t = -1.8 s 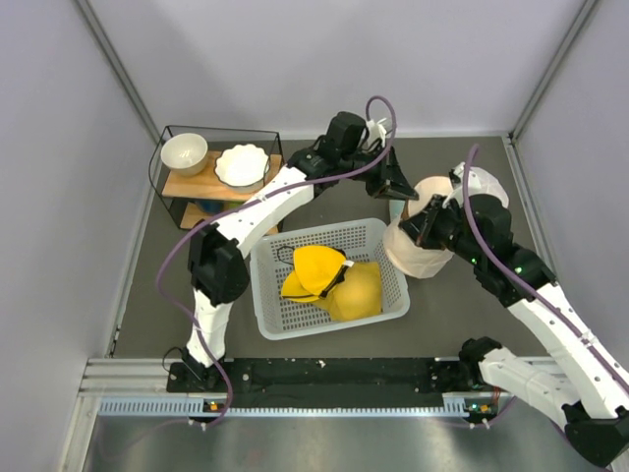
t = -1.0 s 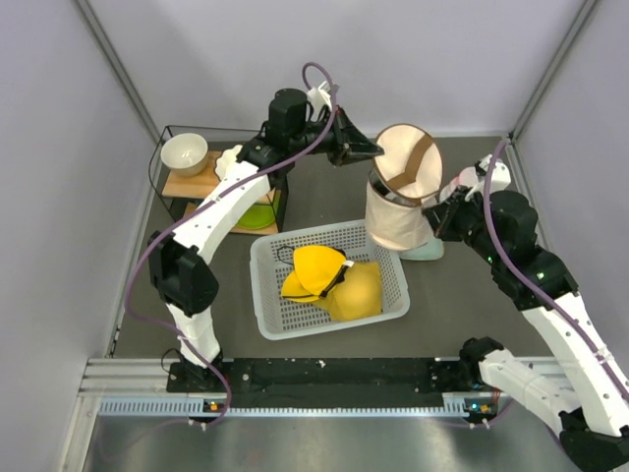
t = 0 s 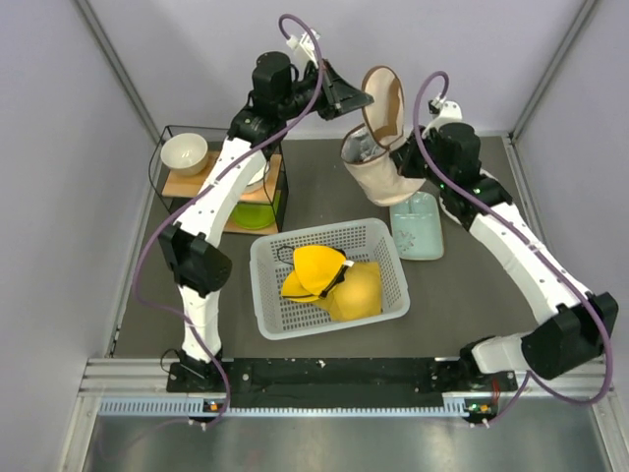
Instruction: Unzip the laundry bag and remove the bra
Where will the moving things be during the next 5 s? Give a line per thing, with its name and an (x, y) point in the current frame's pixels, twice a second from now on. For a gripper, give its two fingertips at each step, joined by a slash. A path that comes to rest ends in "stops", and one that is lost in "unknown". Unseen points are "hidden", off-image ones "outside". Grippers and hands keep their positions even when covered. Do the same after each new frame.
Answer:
beige cylindrical laundry bag: (381, 147) (375, 163) (371, 172) (371, 173) (373, 175) (369, 179) (364, 185) (362, 187) stops
white satin bra: (365, 148) (363, 159) (362, 165) (362, 168) (368, 169) (367, 177) (366, 187) (366, 183) (367, 165) (360, 143) (342, 169)
robot's left gripper: (370, 99)/(370, 99) (374, 129)/(374, 129) (377, 136)/(377, 136) (380, 140)/(380, 140) (355, 153)/(373, 146) (368, 143)/(382, 138) (357, 198)/(372, 193) (365, 183)/(365, 183) (366, 158)/(366, 158) (361, 135)/(361, 135) (336, 173)/(336, 173)
robot's right gripper: (392, 153)/(392, 153) (379, 178)/(400, 182) (370, 169)/(398, 168) (375, 158)/(383, 157) (403, 160)/(403, 160) (386, 165)/(386, 165) (386, 184)/(386, 184) (387, 185)/(387, 185) (390, 186)/(390, 186) stops

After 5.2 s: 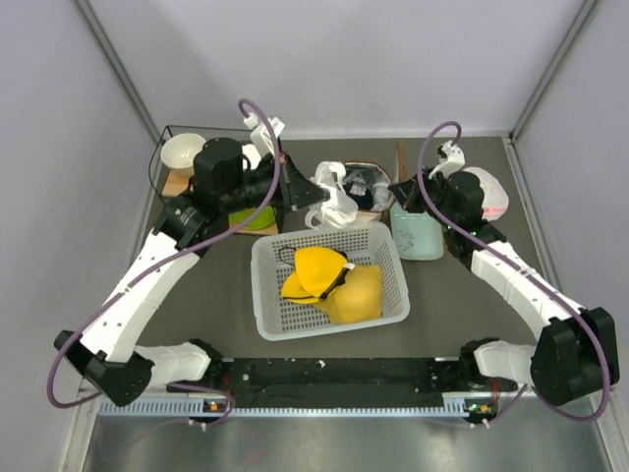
white satin bra: (332, 198) (366, 146) (369, 157) (329, 224) (304, 278) (292, 285) stops
robot's left gripper: (329, 194)/(329, 194) (363, 126)/(363, 126) (370, 132)/(370, 132) (328, 223)/(328, 223) (300, 264)/(300, 264) (278, 256)/(306, 257) (343, 177)/(362, 177) (350, 195)/(373, 196) (357, 214)/(357, 214) (370, 185)/(370, 185) (369, 156)/(369, 156)

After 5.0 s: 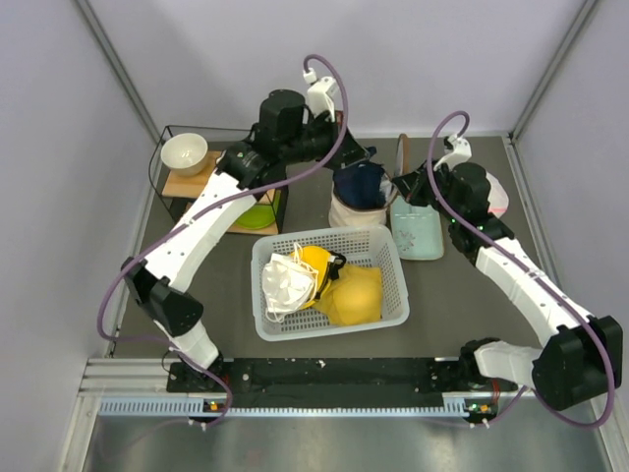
beige cylindrical laundry bag: (362, 190) (357, 188) (355, 188) (360, 190) (356, 192) (357, 192) (359, 191) (359, 191) (360, 190) (362, 187) (360, 170)
navy blue bra: (359, 181) (359, 154) (351, 153) (343, 165) (336, 148) (307, 165) (317, 184) (294, 211) (315, 262) (316, 270) (318, 272)
robot's left gripper: (368, 154)/(368, 154) (355, 96)/(355, 96) (338, 95)/(338, 95) (318, 112)/(318, 112) (316, 70)/(316, 70) (277, 60)/(277, 60) (285, 81)/(285, 81) (276, 107)/(276, 107) (342, 207)/(342, 207) (357, 263)/(358, 263) (353, 250)/(370, 264)
robot's right gripper: (395, 178)/(395, 178) (396, 170)/(396, 170) (392, 173)/(392, 173) (391, 178)/(391, 178) (393, 181)/(393, 181) (393, 182)/(393, 182) (393, 181)/(393, 181) (393, 182)/(393, 182) (393, 182)/(393, 182) (394, 179)/(394, 179) (388, 131)/(388, 131)

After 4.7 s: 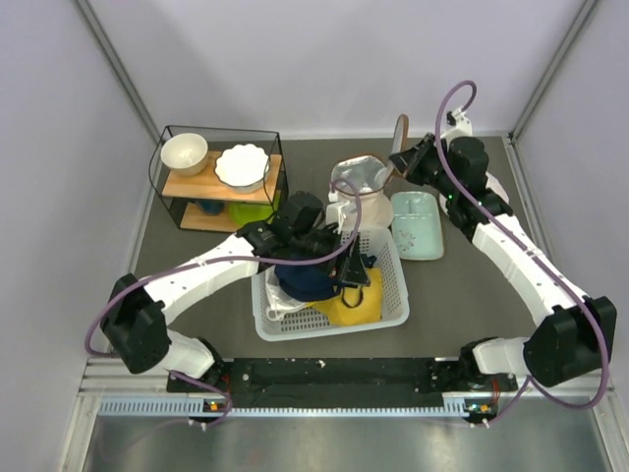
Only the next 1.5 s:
beige cylindrical laundry bag: (364, 185) (356, 156) stops
robot's left gripper: (351, 275)/(369, 282) (337, 229)/(354, 248) (298, 214)/(321, 219) (270, 207)/(297, 208)
robot's right gripper: (392, 157)/(392, 157) (386, 112)/(386, 112) (385, 131)/(414, 143) (432, 176)/(467, 189)

